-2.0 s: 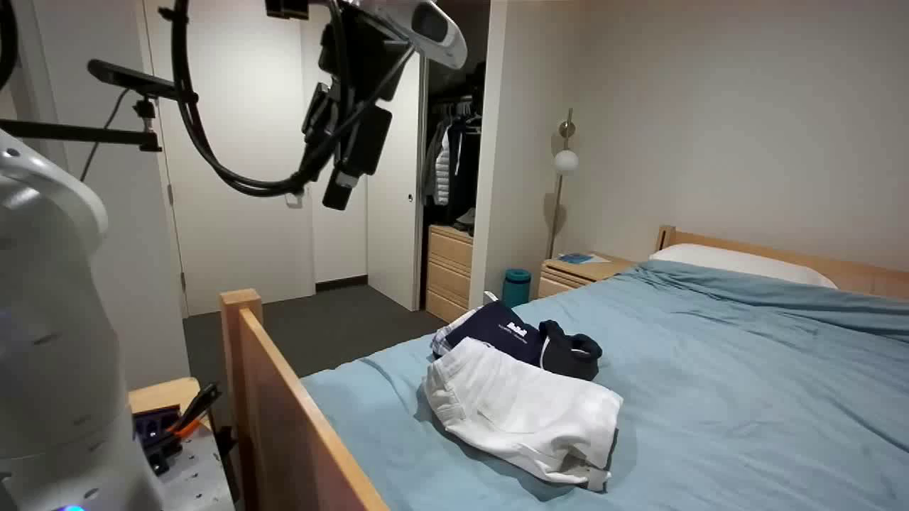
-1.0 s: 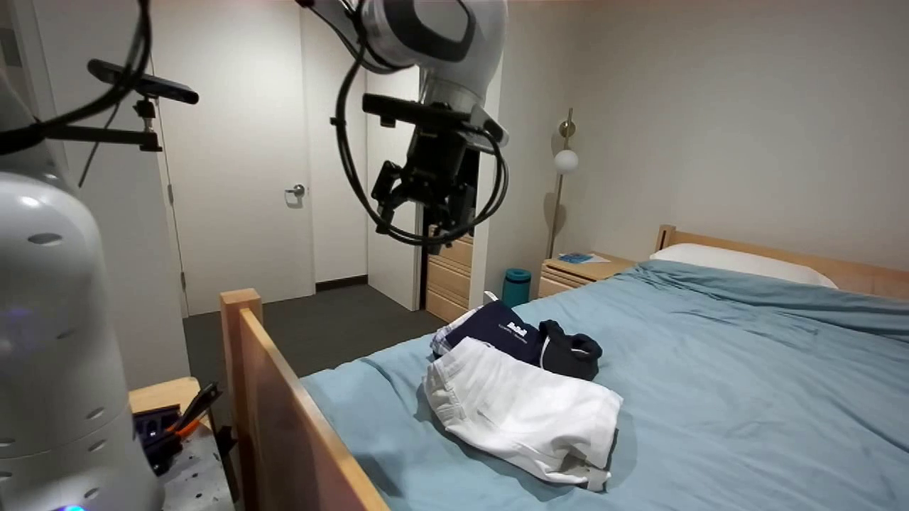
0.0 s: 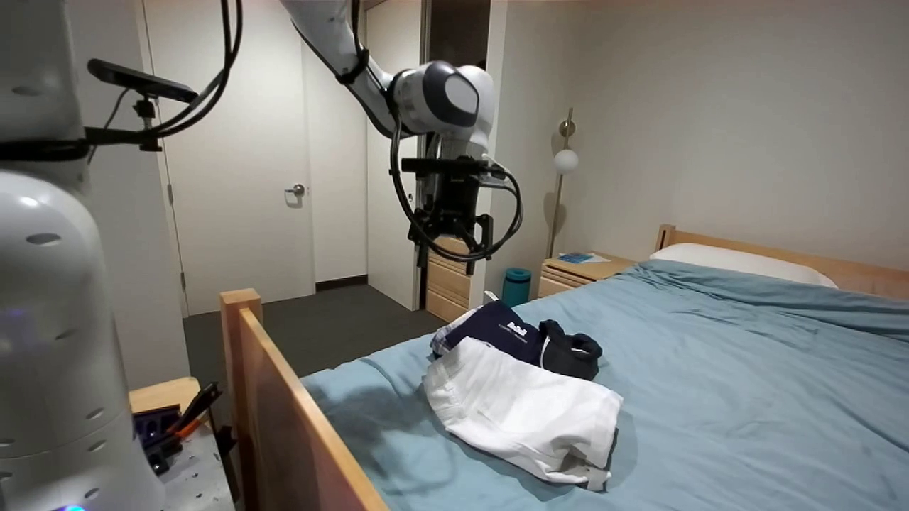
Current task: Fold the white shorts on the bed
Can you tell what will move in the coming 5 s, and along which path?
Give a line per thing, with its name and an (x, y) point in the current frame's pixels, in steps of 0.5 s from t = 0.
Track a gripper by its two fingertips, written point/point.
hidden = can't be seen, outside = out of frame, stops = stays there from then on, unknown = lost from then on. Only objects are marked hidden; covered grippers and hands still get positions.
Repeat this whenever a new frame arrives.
gripper: (468, 274)/(423, 268) (465, 304)/(425, 298) (463, 311)/(423, 305) (452, 358)/(414, 349) (447, 355)/(409, 348) (457, 310)/(419, 311) (473, 336)/(434, 335) (471, 372)/(433, 364) (449, 385)/(413, 373) (452, 390)/(419, 380) (468, 390)/(434, 385)

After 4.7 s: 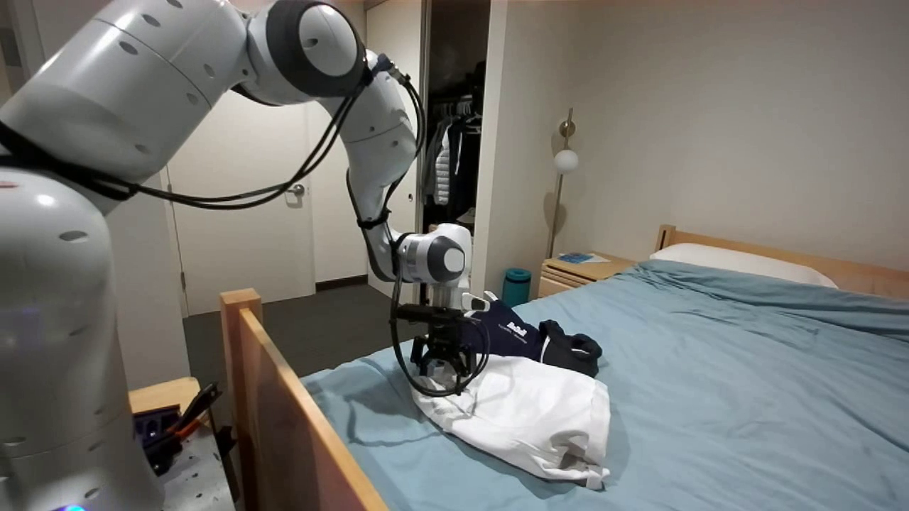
white shorts: (517, 416) (516, 416) (516, 416) (515, 416) (514, 416) (517, 417) (520, 414) (510, 403) (500, 392) (480, 380) (450, 367)
gripper: (458, 393)/(424, 385) (478, 382)/(444, 379) (463, 382)/(428, 378) (433, 397)/(397, 391) (441, 415)/(403, 410) (449, 415)/(413, 415) (463, 406)/(441, 411) (455, 401)/(449, 401) (449, 366)/(444, 366) (413, 346)/(409, 345) (391, 329)/(387, 327)

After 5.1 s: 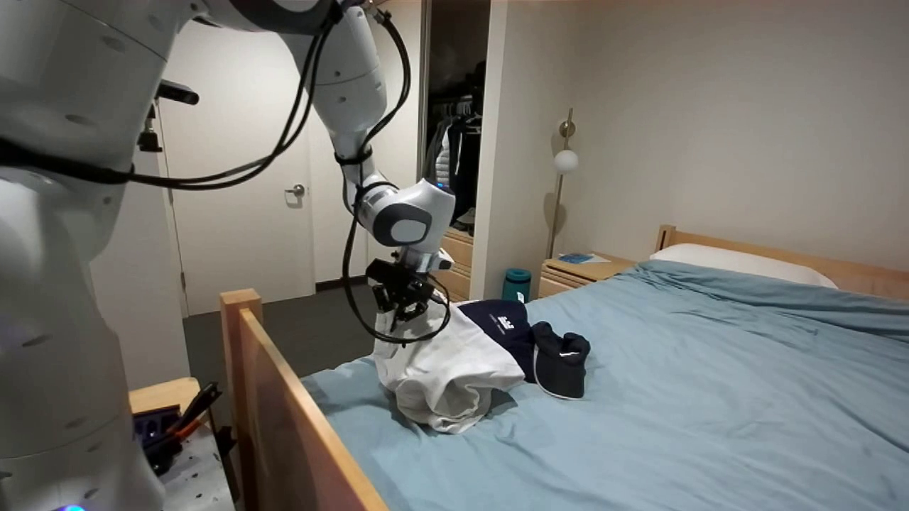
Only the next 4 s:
white shorts: (446, 365) (449, 371) (452, 377) (457, 387) (468, 407) (473, 416) (473, 416) (477, 410) (475, 408)
gripper: (392, 329)/(387, 327) (402, 334)/(398, 330) (419, 358)/(415, 353) (429, 382)/(426, 378) (449, 420)/(446, 415) (475, 430)/(463, 418) (493, 417)/(469, 399) (512, 374)/(488, 369) (508, 294)/(487, 300)

